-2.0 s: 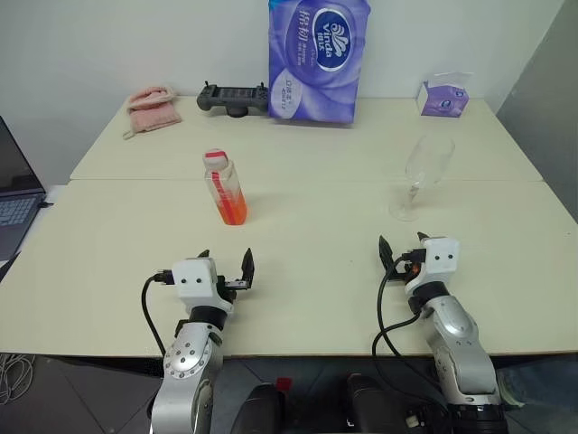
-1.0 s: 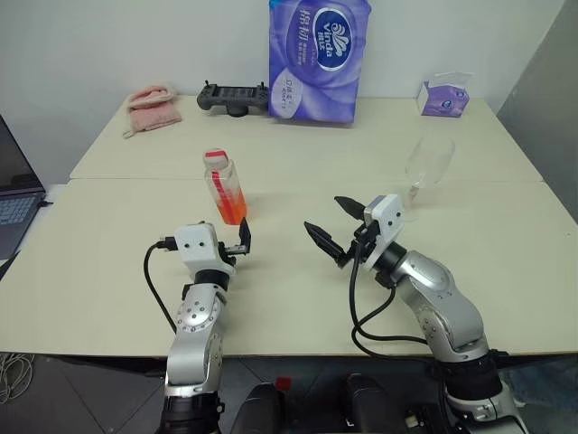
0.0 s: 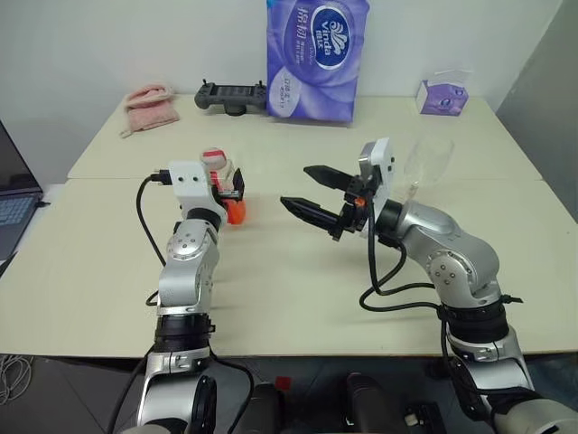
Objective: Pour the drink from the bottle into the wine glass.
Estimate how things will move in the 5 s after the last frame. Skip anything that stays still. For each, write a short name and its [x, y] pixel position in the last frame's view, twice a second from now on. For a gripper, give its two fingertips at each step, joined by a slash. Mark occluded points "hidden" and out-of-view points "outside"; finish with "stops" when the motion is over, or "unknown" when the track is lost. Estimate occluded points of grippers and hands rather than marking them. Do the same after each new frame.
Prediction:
clear bottle with red strap: [225, 189] [226, 189] [246, 197] [294, 221] [304, 227] [316, 243] [329, 254] [327, 233] [328, 234] [335, 239] [334, 235]
white bottle cap with red stripe: [215, 159] [218, 159] [242, 167] [292, 187] [304, 193] [320, 209] [336, 221] [330, 200] [330, 201] [339, 207] [338, 203]
left gripper: [200, 170]/[238, 167] [210, 167]/[244, 164] [234, 173]/[262, 176] [285, 191]/[313, 211] [296, 196]/[325, 217] [314, 211]/[342, 233] [332, 222]/[357, 250] [321, 203]/[350, 231] [322, 203]/[353, 227] [335, 208]/[362, 231] [333, 205]/[362, 227]
right gripper: [280, 198]/[303, 168] [280, 210]/[303, 179] [284, 207]/[307, 175] [293, 198]/[313, 163] [291, 205]/[308, 177] [307, 218]/[310, 195] [322, 236]/[323, 204] [305, 212]/[321, 176] [304, 203]/[320, 181] [322, 215]/[320, 193] [335, 218]/[325, 176]

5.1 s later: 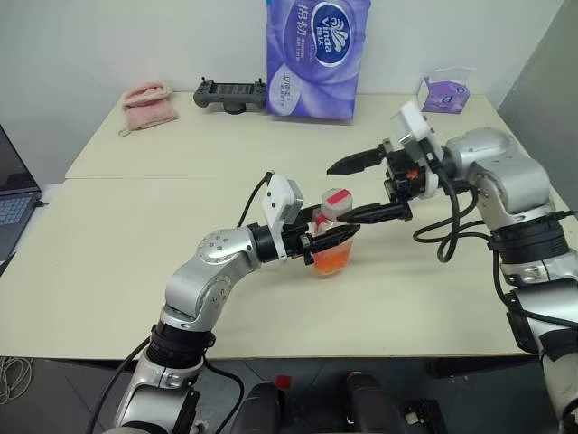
clear bottle with red strap: [333, 234] [329, 223] [331, 223] [331, 222] [331, 223] [331, 223] [332, 220] [334, 216] stops
white bottle cap with red stripe: [337, 202] [331, 190] [334, 189] [333, 188] [333, 189] [333, 191] [335, 187] [336, 183] stops
left gripper: [332, 204]/[361, 226] [322, 193]/[349, 217] [325, 193]/[352, 216] [324, 192]/[351, 215] [325, 193]/[352, 215] [326, 194]/[354, 215] [327, 191]/[355, 213] [328, 187]/[356, 210] stops
right gripper: [337, 218]/[326, 172] [328, 212]/[343, 165] [319, 196]/[357, 168] [317, 185]/[349, 174] [317, 187]/[343, 174] [318, 192]/[334, 175] [324, 198]/[329, 170] [329, 205]/[323, 165] [327, 205]/[329, 161] [315, 201]/[332, 157] [308, 185]/[330, 147]

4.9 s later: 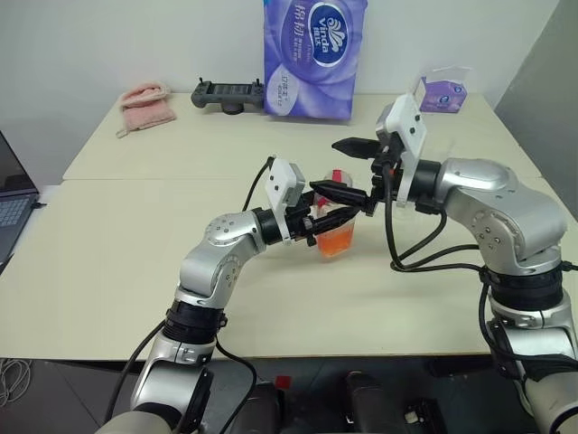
clear bottle with red strap: [336, 215] [335, 215] [336, 216] [336, 215] [337, 216] [343, 218] [350, 222] [355, 217] [341, 219] [323, 190] [275, 166]
white bottle cap with red stripe: [338, 183] [336, 183] [337, 183] [338, 183] [340, 184] [346, 186] [356, 189] [366, 182] [394, 171] [479, 249] [479, 258]
left gripper: [331, 187]/[359, 209] [330, 187]/[358, 209] [330, 186]/[358, 210] [331, 186]/[359, 210] [332, 187]/[361, 211] [337, 189]/[368, 214] [346, 193]/[378, 219] [350, 188]/[386, 214] [336, 190]/[369, 209] [313, 163]/[349, 176] [263, 144]/[294, 147]
right gripper: [309, 184]/[331, 146] [303, 189]/[325, 154] [334, 201]/[351, 163] [328, 198]/[345, 161] [326, 193]/[340, 162] [331, 192]/[340, 167] [340, 195]/[344, 174] [352, 187]/[353, 165] [378, 179]/[378, 156] [454, 237]/[472, 234] [451, 247]/[485, 242]

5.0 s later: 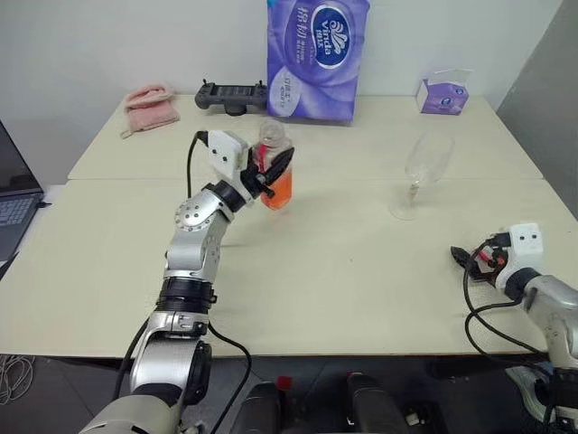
clear bottle with red strap: [275, 166] [210, 170] [178, 180] [176, 187] stops
white bottle cap with red stripe: [479, 258] hidden hidden hidden hidden [479, 258] hidden [475, 257] [468, 252] [471, 255] [475, 257]
clear wine glass: [421, 176] [421, 176] [421, 176] [421, 176] [421, 176] [421, 176] [415, 175] [415, 173] [375, 165] [339, 194] [303, 222]
left gripper: [263, 144]/[294, 147] [194, 147]/[224, 146] [159, 159]/[194, 156] [156, 179]/[198, 177] [155, 196]/[195, 200] [232, 231]/[266, 245] [297, 226]/[324, 251] [295, 222]/[322, 248] [264, 224]/[292, 247] [251, 234]/[280, 258] [238, 244]/[267, 269]
right gripper: [451, 247]/[485, 242] [321, 252]/[340, 216] [297, 233]/[320, 199] [310, 232]/[332, 199] [333, 221]/[358, 195] [387, 227]/[421, 217] [392, 203]/[426, 196] [397, 191]/[409, 187] [359, 187]/[370, 184] [326, 215]/[338, 211] [294, 243]/[305, 238]

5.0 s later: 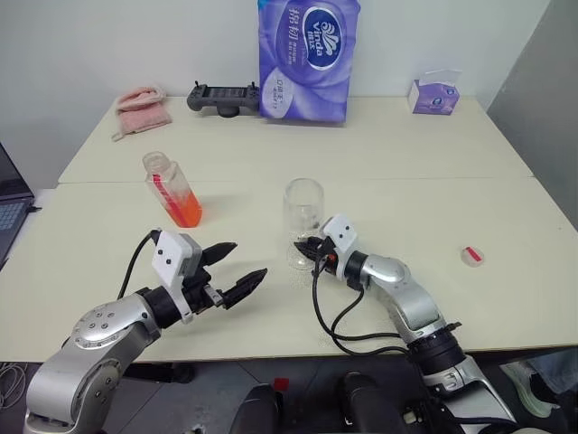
clear bottle with red strap: [176, 187] [176, 187] [176, 187] [176, 187] [176, 187] [182, 187] [225, 164] [254, 159] [267, 159] [269, 153] [270, 146]
left gripper: [238, 244]/[267, 269] [228, 245]/[258, 266] [156, 226]/[201, 231] [139, 187]/[185, 191] [158, 171]/[201, 167] [166, 169]/[195, 166] [217, 141]/[246, 156] [262, 136]/[282, 163] [287, 136]/[291, 171] [292, 138]/[288, 175] [295, 134]/[287, 171]
right gripper: [294, 243]/[305, 238] [287, 259]/[312, 237] [379, 259]/[390, 221] [373, 197]/[379, 154] [371, 200]/[377, 156] [369, 199]/[377, 156] [382, 213]/[397, 170] [378, 219]/[395, 176] [367, 212]/[384, 168] [364, 214]/[381, 171] [362, 217]/[378, 174]

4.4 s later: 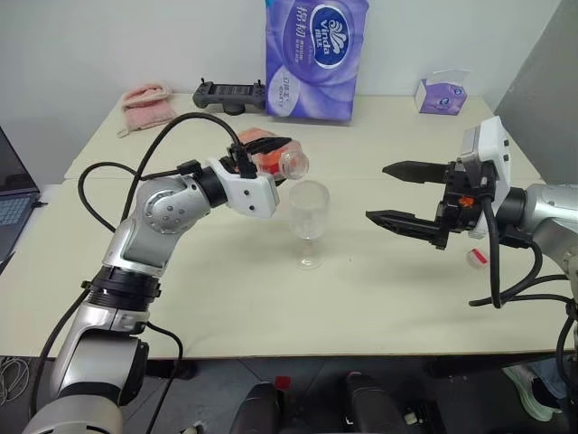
clear bottle with red strap: [268, 155] [270, 147] [271, 140] [273, 134] [275, 134] [275, 128] [275, 128] [274, 152] [218, 146] [173, 180] [175, 189]
left gripper: [292, 139]/[288, 176] [295, 135]/[287, 172] [298, 130]/[287, 168] [301, 128]/[288, 165] [303, 130]/[289, 167] [303, 124]/[287, 162] [303, 125]/[287, 162] [298, 138]/[290, 175] [206, 127]/[236, 135] [150, 160]/[182, 157] [149, 174]/[191, 171]
right gripper: [365, 213]/[382, 170] [362, 216]/[379, 173] [360, 219]/[376, 176] [358, 220]/[374, 177] [355, 222]/[371, 180] [353, 222]/[368, 180] [353, 222]/[368, 180] [353, 213]/[368, 171] [321, 172]/[341, 127] [276, 174]/[298, 133] [275, 177]/[296, 136]

